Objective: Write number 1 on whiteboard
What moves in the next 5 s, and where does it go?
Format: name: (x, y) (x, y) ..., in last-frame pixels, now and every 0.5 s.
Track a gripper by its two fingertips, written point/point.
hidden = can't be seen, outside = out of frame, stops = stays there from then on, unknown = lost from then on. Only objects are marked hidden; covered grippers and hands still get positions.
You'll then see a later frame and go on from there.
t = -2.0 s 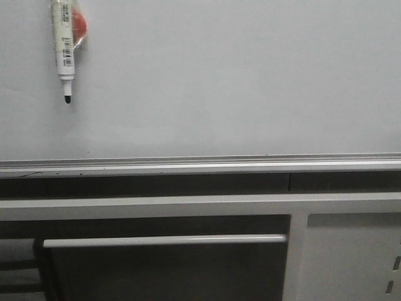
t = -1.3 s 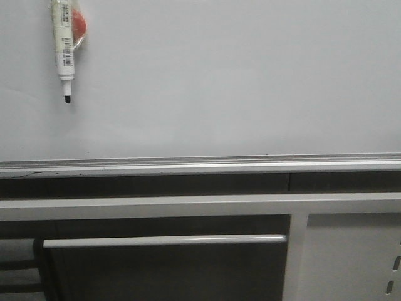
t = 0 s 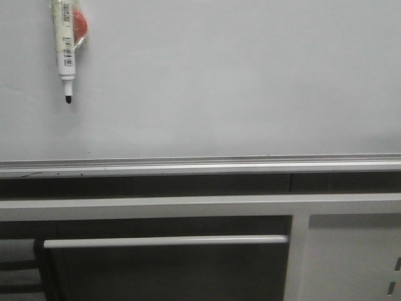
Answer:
white marker with red magnet: (64, 26) (64, 26) (65, 26) (68, 26) (66, 26) (65, 26) (67, 26) (70, 28) (70, 29) (122, 30) (175, 75)
robot's left gripper: outside outside outside outside outside outside outside (67, 17)/(97, 17) (75, 16)/(85, 16) (120, 10)/(130, 11) (187, 68)/(194, 73)

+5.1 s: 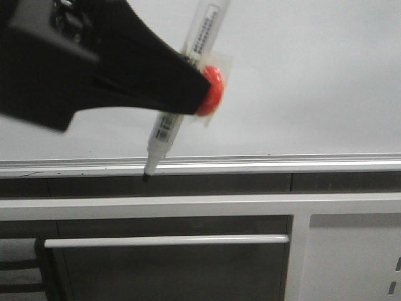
white marker with red magnet: (185, 86) (222, 88) (233, 84) (245, 81) (243, 76) (280, 42) (349, 22) (348, 26) (331, 40) (311, 52) (291, 63)
robot's left gripper: (190, 81)/(197, 87) (215, 99)/(221, 108) (235, 106)/(241, 116) (244, 89)/(249, 97) (241, 85)/(250, 95) outside outside outside outside stops
robot's right gripper: outside outside outside outside outside outside outside outside outside outside outside/(389, 0)

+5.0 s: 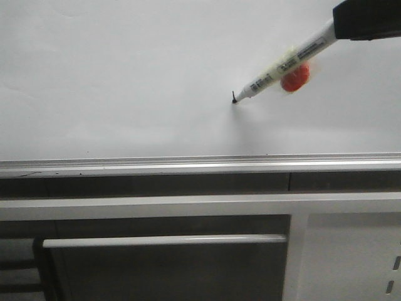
white marker with red magnet: (291, 63) (272, 43) (248, 24) (222, 4) (178, 0) (161, 0) (161, 0) (162, 0) (117, 0) (54, 11) (53, 29)
robot's left gripper: outside outside outside outside outside outside outside outside outside (53, 22)/(60, 24) (52, 42)/(59, 45)
robot's right gripper: outside/(389, 0) (352, 38)/(359, 39) outside outside stops

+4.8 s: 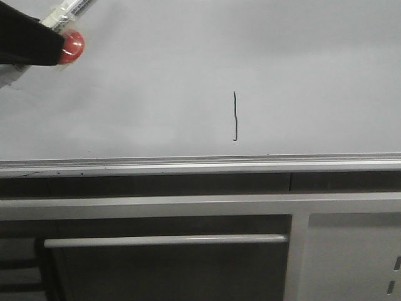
white marker with red magnet: (52, 28) (54, 30) (56, 31) (57, 30) (59, 28) (61, 22) (45, 4) (71, 0) (44, 0) (24, 0) (49, 0)
robot's left gripper: (50, 37)/(57, 41) (53, 44)/(60, 47) (56, 43)/(63, 46) (57, 43)/(64, 46) (60, 42)/(67, 45) (66, 42)/(73, 45) (44, 2)/(51, 2) outside outside outside (63, 5)/(72, 4)

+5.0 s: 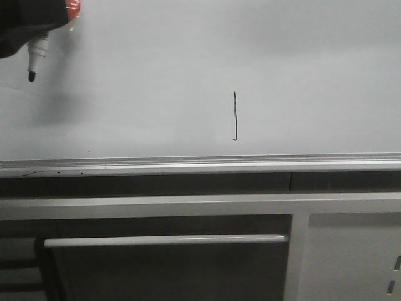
white marker with red magnet: (49, 0) (66, 21) (67, 22) stops
robot's left gripper: (63, 5)/(72, 4) (81, 29)/(90, 29) (82, 29)/(91, 29) (82, 29)/(91, 29) (82, 29)/(91, 29) (82, 29)/(91, 29) (73, 32)/(97, 33) (68, 32)/(105, 34) (54, 14)/(95, 12) outside outside

